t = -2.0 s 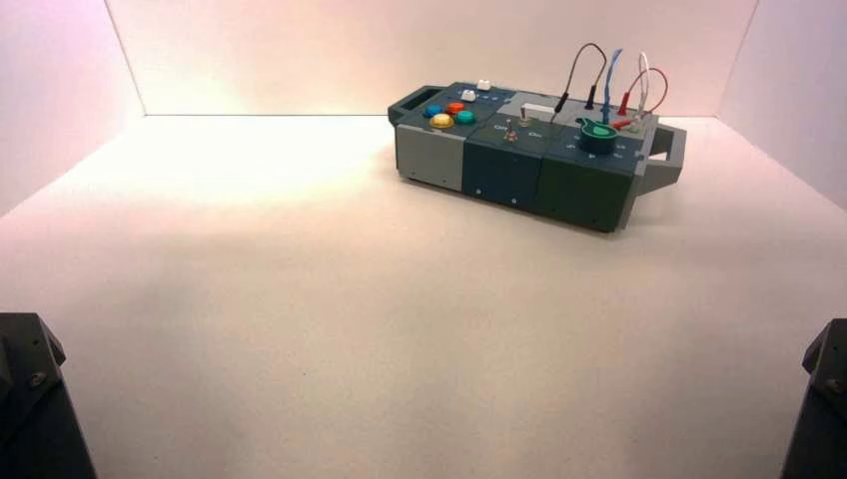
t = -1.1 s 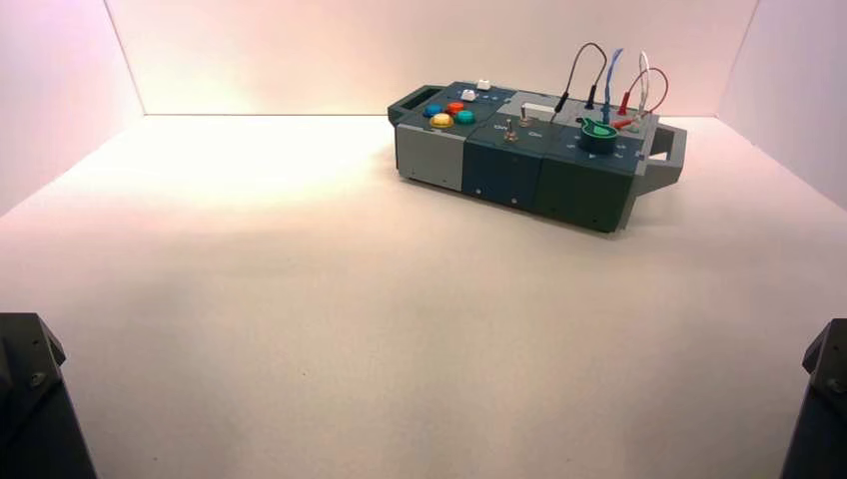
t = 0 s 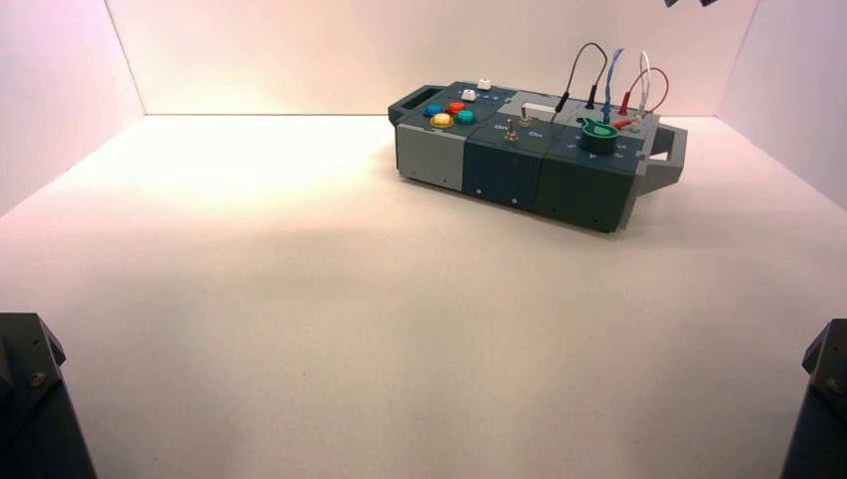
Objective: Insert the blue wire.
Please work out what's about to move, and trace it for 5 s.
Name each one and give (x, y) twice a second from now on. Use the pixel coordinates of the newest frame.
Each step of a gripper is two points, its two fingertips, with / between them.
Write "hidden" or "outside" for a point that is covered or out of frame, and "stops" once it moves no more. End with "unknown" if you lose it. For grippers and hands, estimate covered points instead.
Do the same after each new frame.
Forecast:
robot's right gripper: outside (652, 15)/(724, 16) (629, 53)/(695, 52) (609, 76)/(671, 75) (596, 89)/(656, 88) (592, 99)/(642, 98) (614, 104)/(616, 104) (615, 80)/(617, 80) stops

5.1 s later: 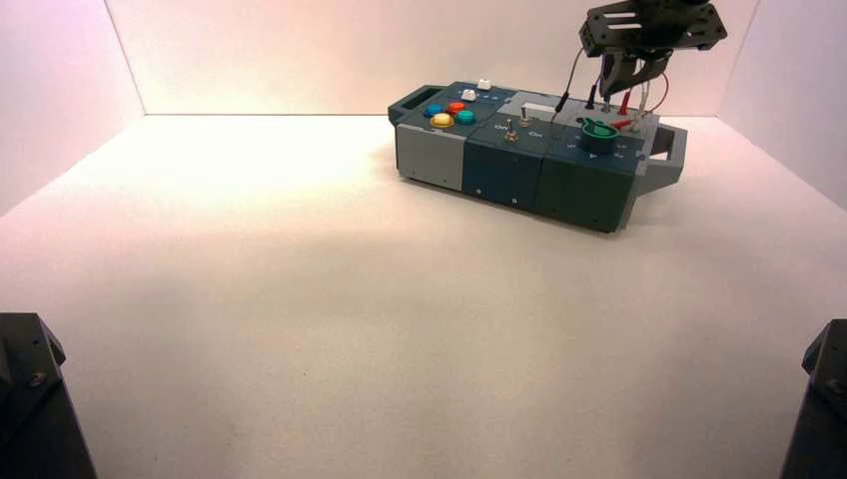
robot's right gripper: (612, 81)/(615, 81) (607, 87)/(609, 87) (606, 86)/(609, 86) (605, 92)/(607, 92) (604, 95)/(606, 95) (608, 100)/(610, 100) (611, 98)/(613, 98) (607, 103)/(609, 103) (604, 109)/(606, 109) (604, 112)/(606, 112) (595, 116)/(612, 114)

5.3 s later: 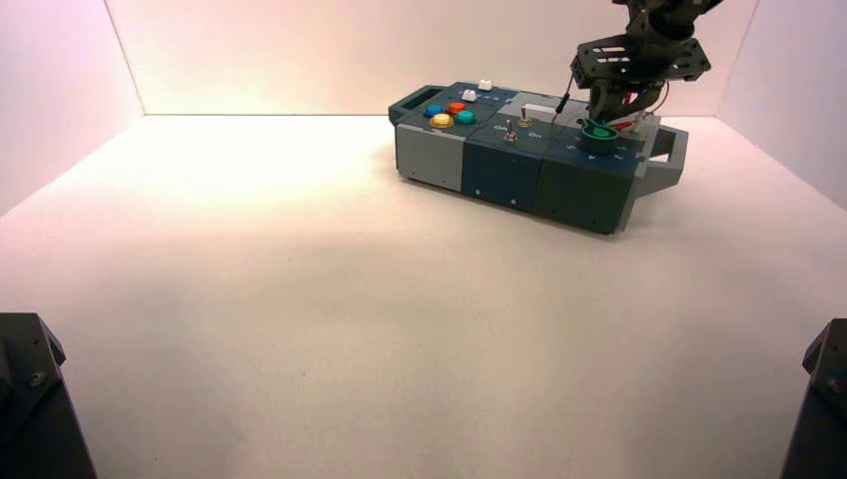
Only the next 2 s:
robot's right gripper: (589, 116)/(620, 114) (595, 116)/(632, 113) (609, 82)/(648, 80) (627, 48)/(668, 46) (636, 54)/(679, 52)

